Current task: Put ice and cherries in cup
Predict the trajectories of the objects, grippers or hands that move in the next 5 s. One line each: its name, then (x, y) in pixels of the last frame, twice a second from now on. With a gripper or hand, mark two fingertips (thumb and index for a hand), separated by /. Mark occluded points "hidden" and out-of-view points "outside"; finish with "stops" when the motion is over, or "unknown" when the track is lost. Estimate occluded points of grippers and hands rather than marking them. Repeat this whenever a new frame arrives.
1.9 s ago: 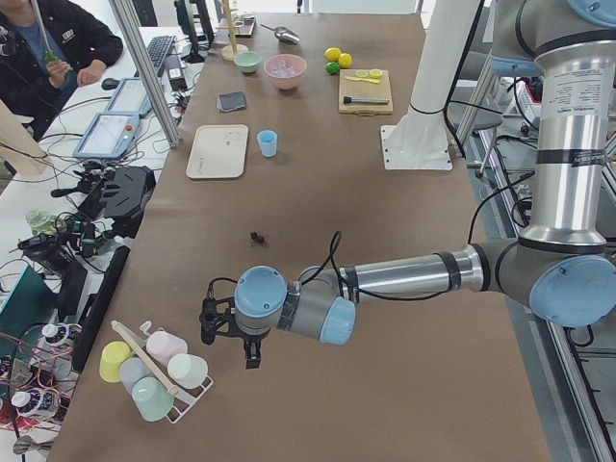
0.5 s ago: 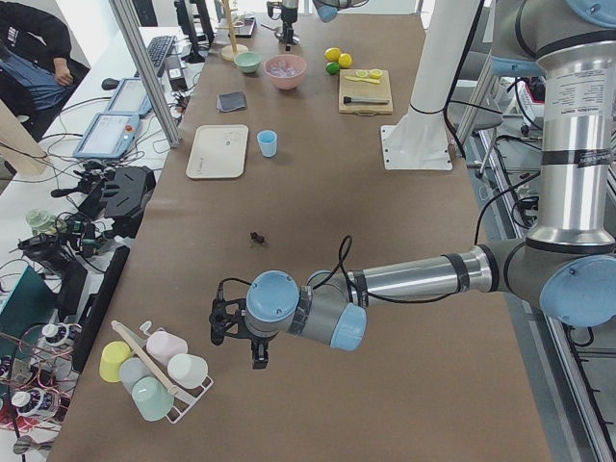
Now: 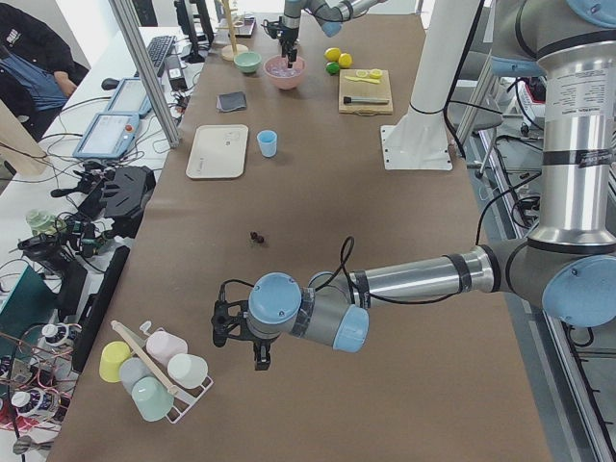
clear ice cube: (287, 67) (287, 67) (287, 67) (286, 67) (284, 66) (281, 65) (280, 72) (278, 89) (270, 120) hidden hidden
robot's left gripper: (259, 358)/(259, 320) (261, 360)/(261, 322) (265, 362)/(265, 324) stops
robot's right gripper: (290, 68)/(285, 58) (288, 66)/(279, 54) (287, 63)/(277, 52) (287, 65)/(278, 55) (288, 67)/(281, 59) (285, 66)/(282, 62) (281, 60)/(278, 56) (280, 91)/(278, 87) (268, 127)/(267, 123) (266, 134)/(265, 128) (274, 112)/(269, 100)

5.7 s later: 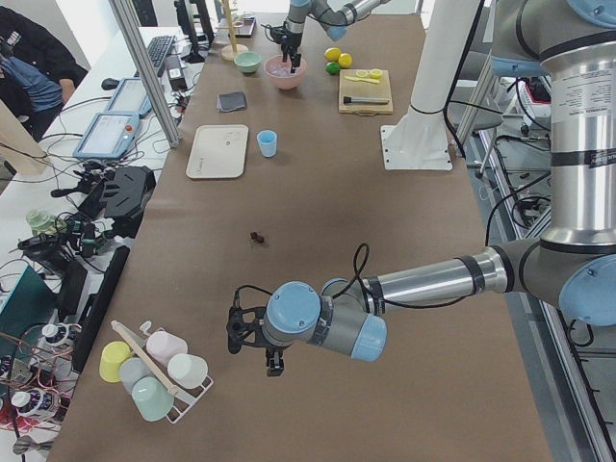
clear ice cube: (292, 71) (292, 71) (292, 71) (291, 71) (287, 69) (277, 96) (269, 124) hidden hidden hidden hidden
human hand on the right: (63, 96)/(65, 103) (63, 96)/(65, 103) (63, 96)/(65, 103) (64, 96)/(65, 103) (64, 96)/(65, 103) (63, 96)/(65, 103) (62, 95)/(64, 102) (37, 62)/(40, 69) (15, 34)/(19, 41) outside outside
robot's left gripper: (270, 363)/(270, 325) (272, 362)/(273, 324) (276, 360)/(276, 323) (276, 360)/(277, 322) (277, 361)/(277, 323) (276, 360)/(276, 322) (276, 359)/(276, 322) (277, 361)/(277, 324) (275, 359)/(276, 321) (272, 348)/(273, 311) (270, 314)/(270, 282)
robot's right gripper: (293, 73)/(285, 63) (298, 72)/(291, 62) (297, 75)/(290, 66) (295, 74)/(292, 69) (287, 68)/(284, 63) (280, 89)/(279, 83) (268, 124)/(269, 118) (268, 133)/(269, 127) (266, 127)/(268, 116) (275, 78)/(274, 70) (286, 30)/(281, 24)

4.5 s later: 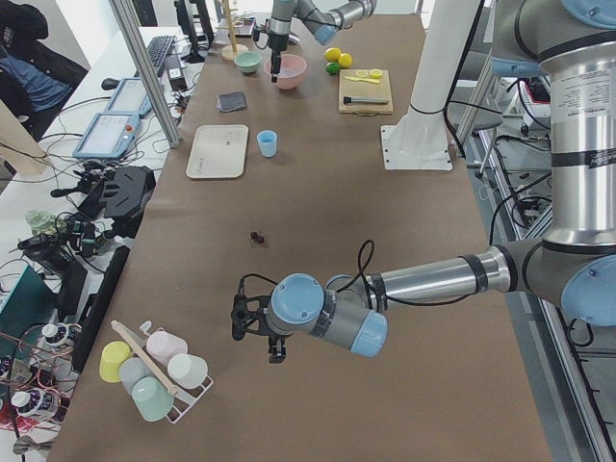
dark red cherries: (257, 238) hidden hidden hidden (257, 238) (257, 238) (257, 238) (257, 239) (256, 225) (255, 190) (254, 156)
robot's left gripper: (272, 349)/(273, 312) (270, 316)/(270, 284) (263, 280)/(266, 253) (249, 243)/(255, 222) (251, 236)/(255, 223) (251, 238)/(254, 227) (249, 241)/(254, 230) (251, 238)/(253, 233) (248, 228)/(250, 224) (246, 190)/(247, 186) (244, 147)/(245, 143)
robot's right gripper: (274, 81)/(273, 73) (285, 32)/(280, 26) (301, 9)/(295, 2) (312, 3)/outside (315, 2)/outside stops

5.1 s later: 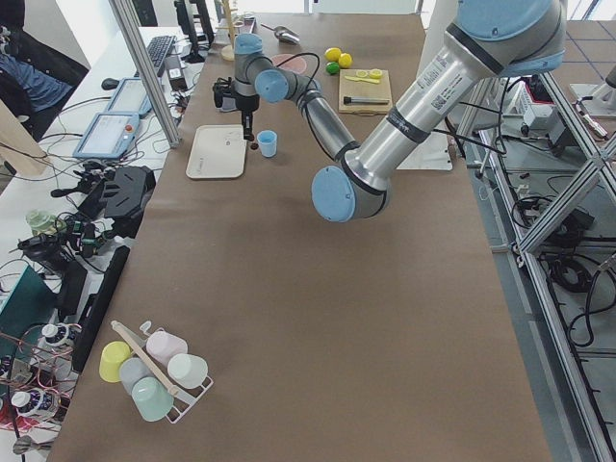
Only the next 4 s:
dark red cherries: (253, 145) (258, 137) (263, 129) (263, 128) (265, 135) (267, 141) stops
robot's left gripper: (247, 141)/(247, 137) (254, 129)/(253, 125) (256, 125)/(255, 121) (258, 123)/(256, 119) (261, 126)/(254, 111) (255, 153)/(251, 136) (246, 214)/(245, 192) (261, 282)/(260, 253) (285, 322)/(287, 289)

